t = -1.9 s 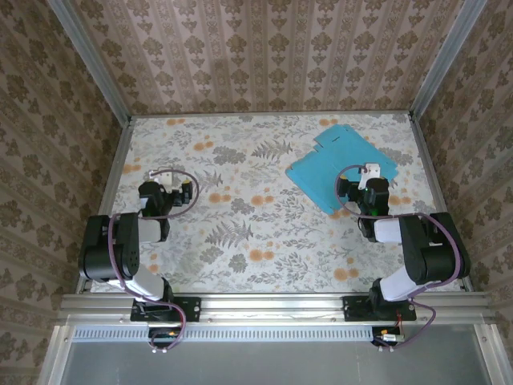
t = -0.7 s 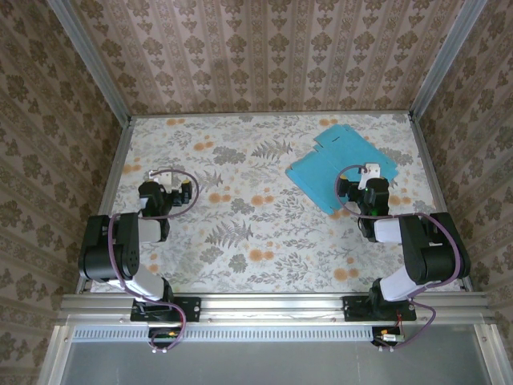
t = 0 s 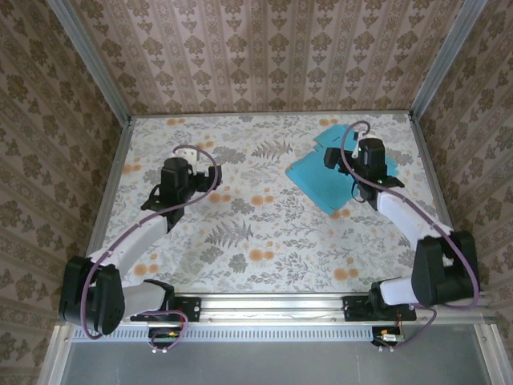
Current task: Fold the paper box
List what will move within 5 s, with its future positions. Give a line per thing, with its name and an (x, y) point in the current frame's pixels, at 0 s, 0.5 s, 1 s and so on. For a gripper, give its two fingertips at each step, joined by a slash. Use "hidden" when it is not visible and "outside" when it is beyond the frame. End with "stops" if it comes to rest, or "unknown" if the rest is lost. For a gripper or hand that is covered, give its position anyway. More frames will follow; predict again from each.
blue and white paper box: (340, 168) (340, 168) (313, 174) (297, 191) (281, 208) (281, 208) (281, 208) (281, 208) (281, 208) (279, 206) (276, 203)
robot's left gripper: (186, 165)/(214, 167) (201, 189)/(227, 185) (194, 183)/(216, 175) (211, 175)/(231, 170) (243, 166)/(259, 165) (247, 169)/(263, 169) (250, 173)/(264, 174) (253, 176)/(266, 178) (255, 177)/(268, 178) (257, 178)/(269, 179) (246, 170)/(261, 172)
robot's right gripper: (331, 152)/(358, 157) (317, 167)/(340, 175) (286, 182)/(309, 186) (275, 214)/(296, 213) (311, 203)/(332, 214) (310, 202)/(329, 215) (310, 201)/(329, 215) (311, 198)/(331, 211) (310, 197)/(330, 210) (310, 198)/(330, 210) (309, 195)/(327, 206)

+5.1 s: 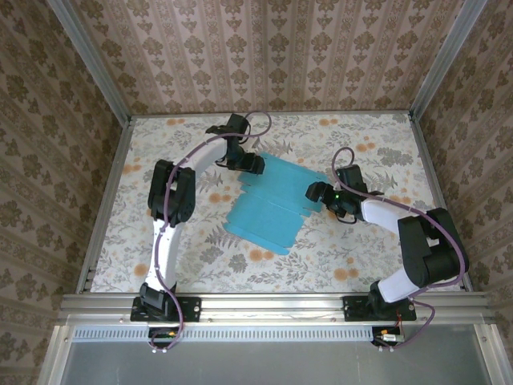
blue and white paper box: (275, 203) (275, 203) (275, 203) (275, 202) (279, 194) (284, 184) (289, 176) (295, 173) (299, 180) (295, 203) (291, 206)
robot's left gripper: (244, 169)/(259, 172) (240, 166)/(256, 168) (240, 170)/(256, 172) (243, 171)/(259, 172) (244, 171)/(259, 171) (240, 168)/(254, 165) (214, 162)/(228, 158) (200, 178)/(213, 172) (202, 183)/(215, 176) (193, 191)/(206, 182) (202, 203)/(216, 196)
robot's right gripper: (309, 194)/(326, 204) (308, 189)/(325, 199) (305, 191)/(321, 200) (302, 187)/(315, 196) (308, 191)/(312, 194) (312, 181)/(315, 182) (302, 143)/(306, 143) (296, 144)/(299, 142) (297, 147)/(299, 145) (251, 191)/(259, 183) (257, 184)/(276, 179)

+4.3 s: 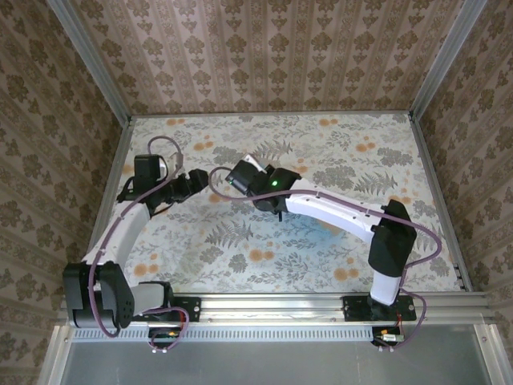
blue and white paper box: (297, 202) (293, 205) (289, 208) (286, 210) (286, 211) (286, 213) (288, 213) (288, 213) (288, 214) (287, 215) (287, 220)
robot's left gripper: (197, 188)/(210, 180) (196, 198)/(209, 190) (217, 219)/(232, 212) (232, 232)/(245, 227) (235, 228)/(243, 224) (233, 213)/(238, 211) (229, 200)/(239, 197) (236, 212)/(247, 209) (241, 207)/(251, 204) (232, 199)/(245, 197) (236, 198)/(247, 196)
robot's right gripper: (270, 178)/(272, 174) (240, 199)/(256, 190) (278, 171)/(297, 169) (300, 202)/(316, 201) (309, 215)/(326, 218) (295, 233)/(311, 239) (269, 222)/(288, 225) (298, 225)/(322, 229) (288, 241)/(312, 245) (268, 229)/(292, 231) (288, 218)/(312, 218)

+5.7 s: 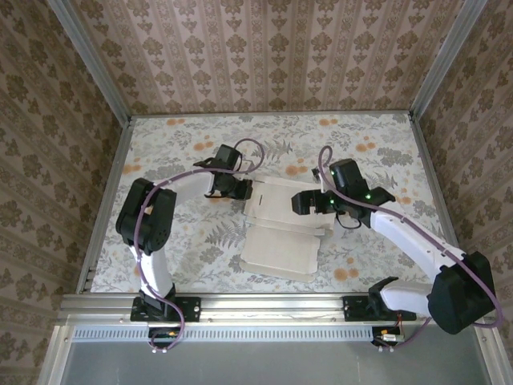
robot's left gripper: (249, 195)/(249, 195) (244, 182)/(244, 182) (251, 182)/(251, 182) stops
robot's right gripper: (294, 204)/(316, 201) (286, 177)/(306, 173) (271, 153)/(296, 152) (269, 155)/(295, 155) (269, 157)/(293, 156) (275, 161)/(297, 160) (274, 161)/(298, 160) (265, 158)/(291, 157) (265, 161)/(290, 161) (268, 161)/(291, 161) (272, 162)/(291, 162)

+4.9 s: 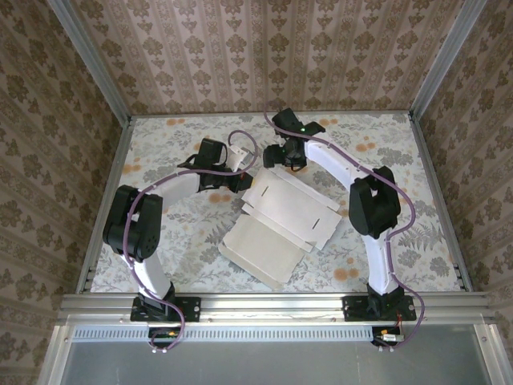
robot's right gripper: (270, 163)/(291, 162) (276, 162)/(292, 162) (267, 154)/(289, 153) (266, 159)/(286, 158) (271, 163)/(287, 162) (279, 164)/(292, 163) (280, 163)/(293, 162) (262, 151)/(285, 151) (261, 157)/(285, 157) (271, 152)/(294, 154) (277, 157)/(297, 161)

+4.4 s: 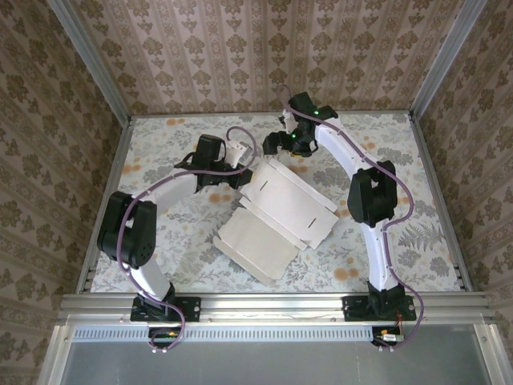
robot's left gripper: (253, 175)/(253, 175) (253, 172)/(254, 172) (254, 172)/(254, 172) (253, 172)/(253, 172) (253, 172)/(253, 172) (257, 174)/(257, 174) (258, 174)/(258, 174) (258, 174)/(258, 174) (249, 169)/(254, 171) (247, 182)/(254, 185) (255, 195)/(262, 197)
robot's right gripper: (268, 153)/(291, 155) (278, 154)/(298, 158) (275, 162)/(292, 166) (279, 160)/(291, 163) (279, 164)/(288, 167) (281, 165)/(285, 166) (280, 168)/(287, 170) (284, 173)/(288, 174) (287, 170)/(289, 170) (286, 177)/(287, 176) (288, 175)/(290, 175)

